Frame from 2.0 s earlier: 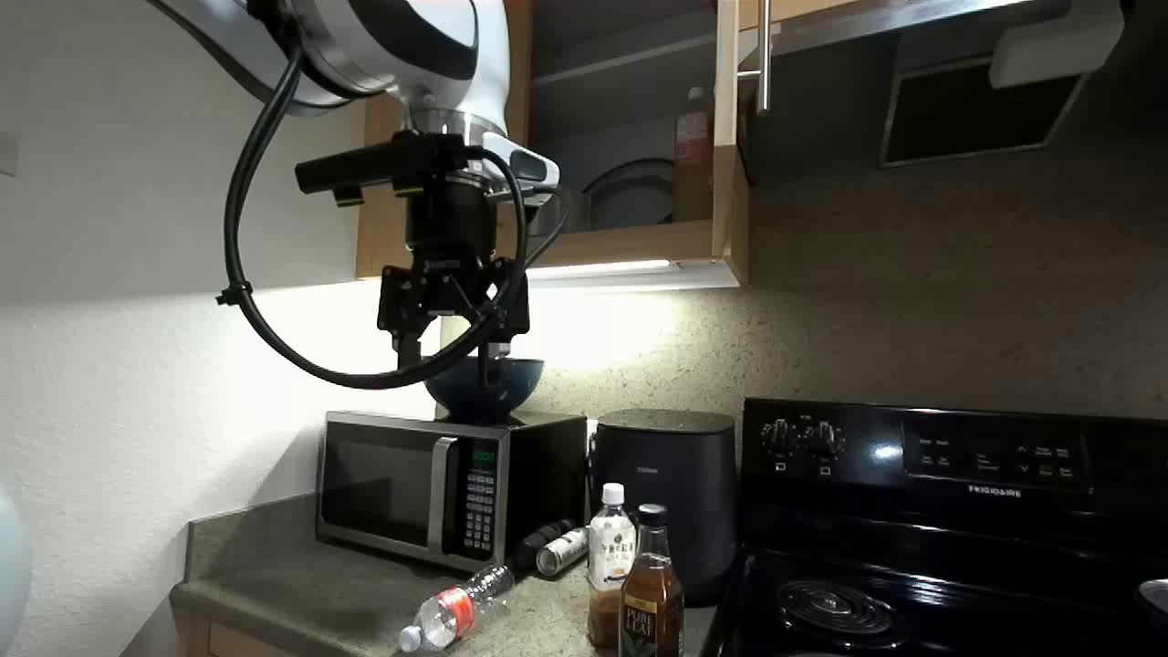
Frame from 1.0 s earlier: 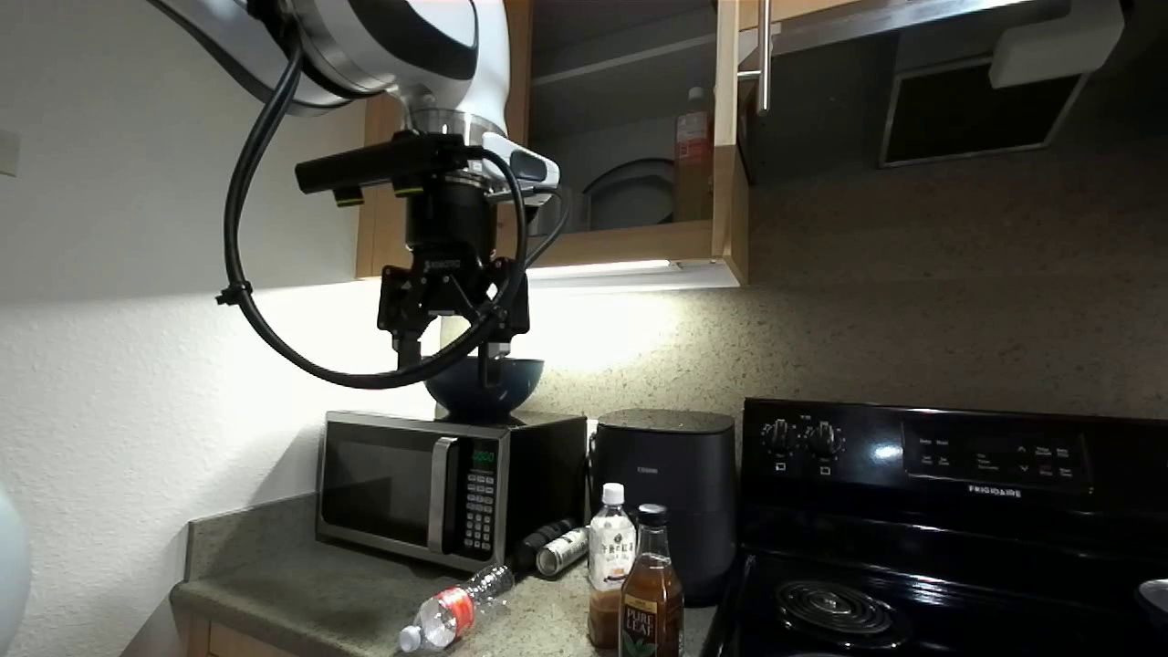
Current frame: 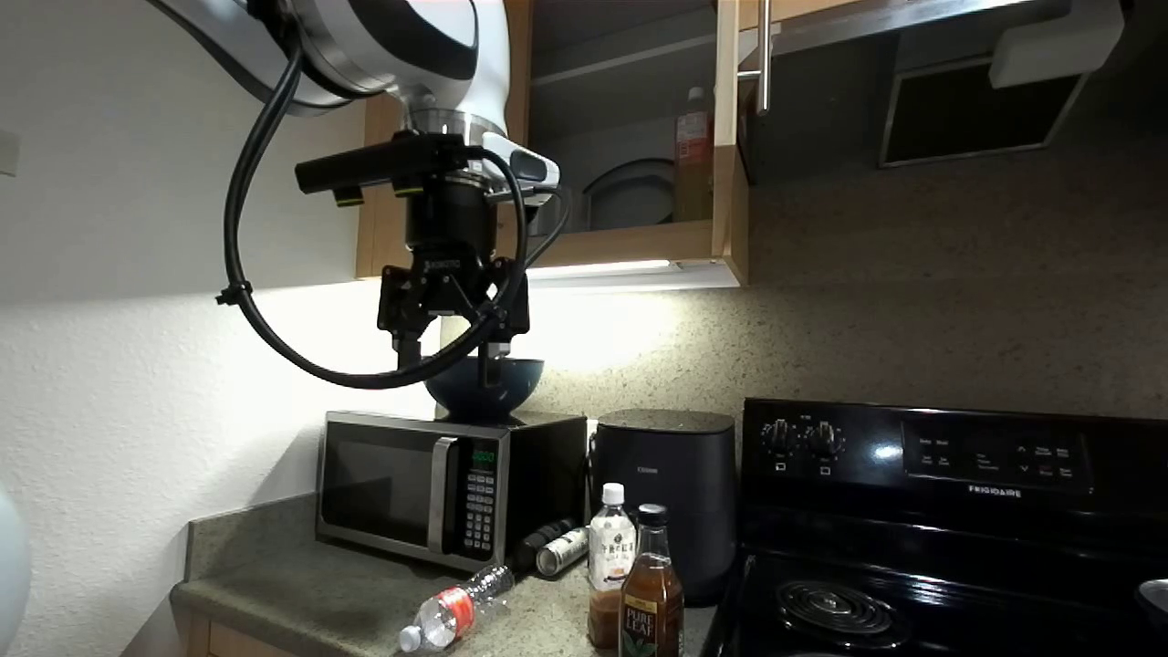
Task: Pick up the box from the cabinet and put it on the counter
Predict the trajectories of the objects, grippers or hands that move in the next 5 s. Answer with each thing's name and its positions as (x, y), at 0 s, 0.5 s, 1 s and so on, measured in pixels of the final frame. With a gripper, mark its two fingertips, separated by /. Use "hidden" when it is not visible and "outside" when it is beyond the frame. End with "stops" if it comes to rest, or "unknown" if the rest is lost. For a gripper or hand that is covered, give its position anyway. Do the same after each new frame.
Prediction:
gripper: (488, 389)/(414, 384) (495, 375)/(421, 374) (538, 298)/(472, 315) (544, 295)/(480, 312) (562, 242)/(508, 258) (573, 204)/(525, 224) (569, 202)/(523, 220) (562, 201)/(520, 212) (563, 200)/(522, 209) (571, 204)/(531, 214) (580, 202)/(542, 213)

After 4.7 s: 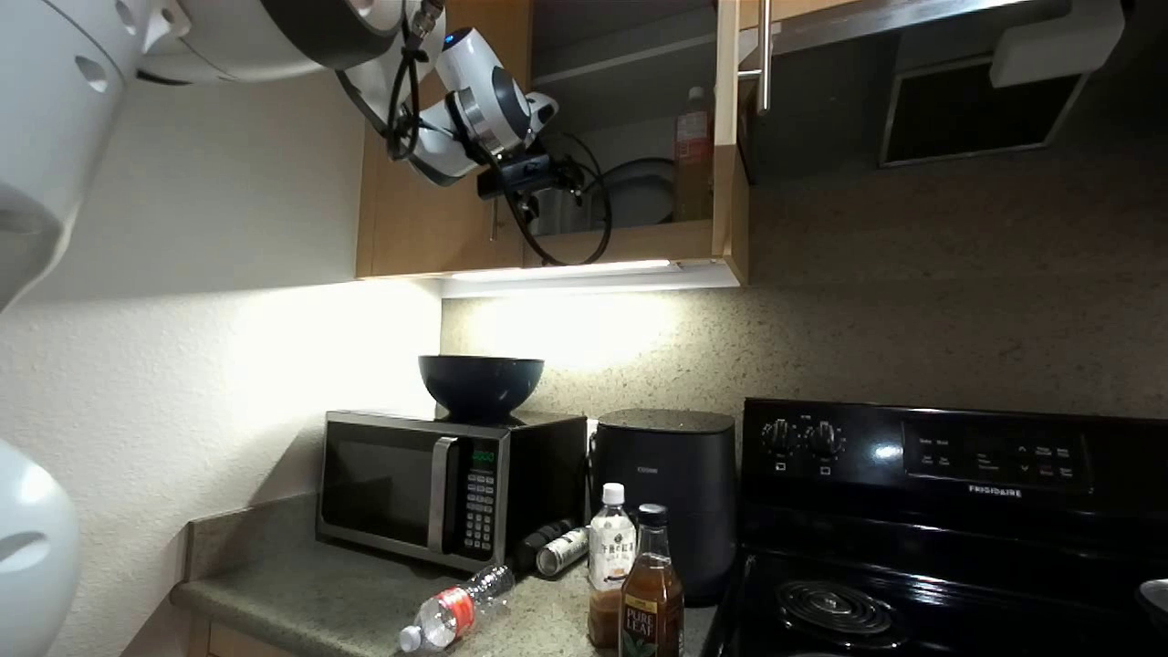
gripper: (578, 203)/(539, 214) (572, 201)/(533, 211) (547, 182)/(508, 191) (563, 190)/(525, 200) (575, 202)/(537, 210) (566, 191)/(529, 198) (571, 206)/(534, 210) (581, 219)/(545, 221) (587, 201)/(551, 204) (597, 207)/(563, 217) (576, 197)/(543, 208)

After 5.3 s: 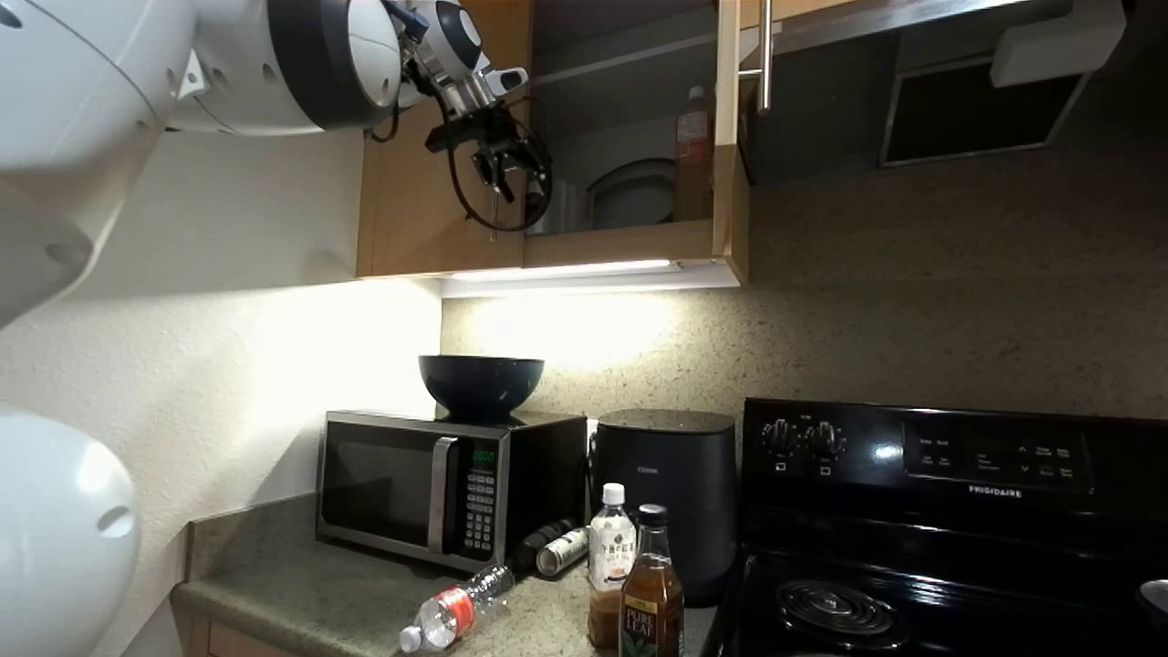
light blue tissue box: (549, 215) (549, 215) (549, 215) (549, 215) (553, 206) (558, 181) (541, 169) (496, 180) (478, 192) (476, 205) (492, 289)
gripper: (549, 193)/(515, 201) (551, 198)/(517, 204) (573, 208)/(540, 212) (571, 212)/(553, 214) (564, 204)/(559, 205) (561, 165)/(556, 166) (541, 148)/(536, 149) (491, 150)/(486, 151) (469, 156)/(465, 158) (468, 162)/(463, 164) (489, 256)/(485, 257)

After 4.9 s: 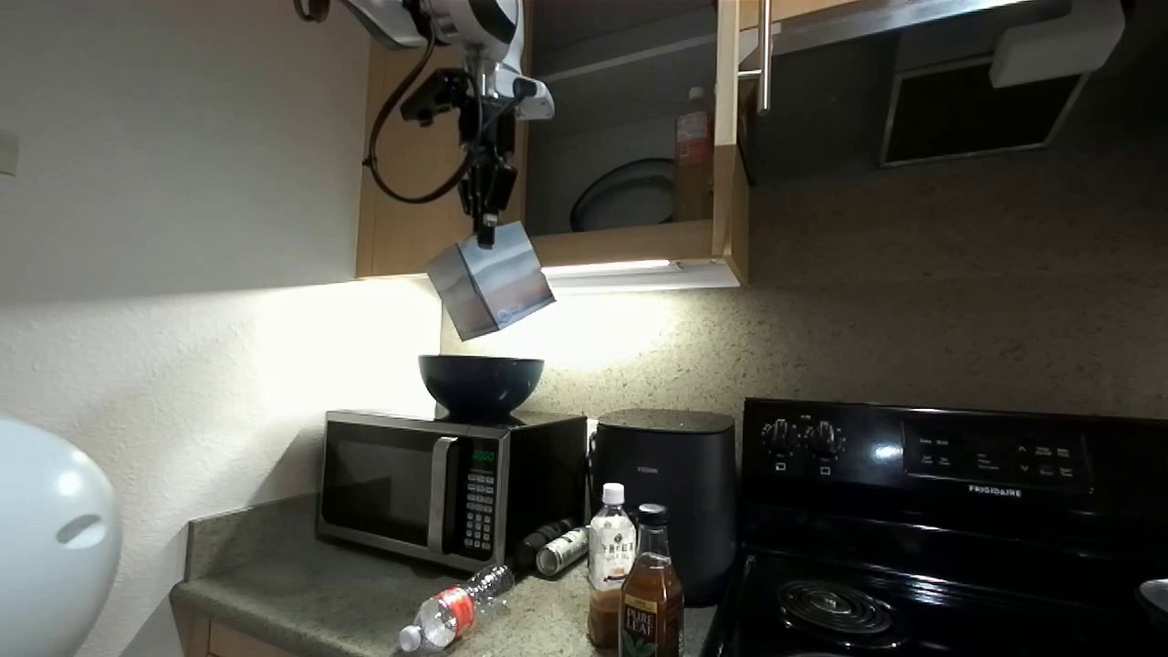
light blue tissue box: (491, 281) (498, 343) (500, 390) (501, 437) (504, 449) (502, 517) (510, 558) (523, 578) (529, 598) (533, 613) (533, 613)
gripper: (486, 242)/(482, 243) (496, 309)/(492, 310) (497, 319)/(493, 319) (505, 401)/(502, 402) (506, 409)/(503, 409) (510, 471)/(507, 471) (521, 522)/(517, 521) (534, 534)/(530, 533) (546, 547)/(537, 544) (560, 538)/(539, 531) (556, 490)/(530, 484)

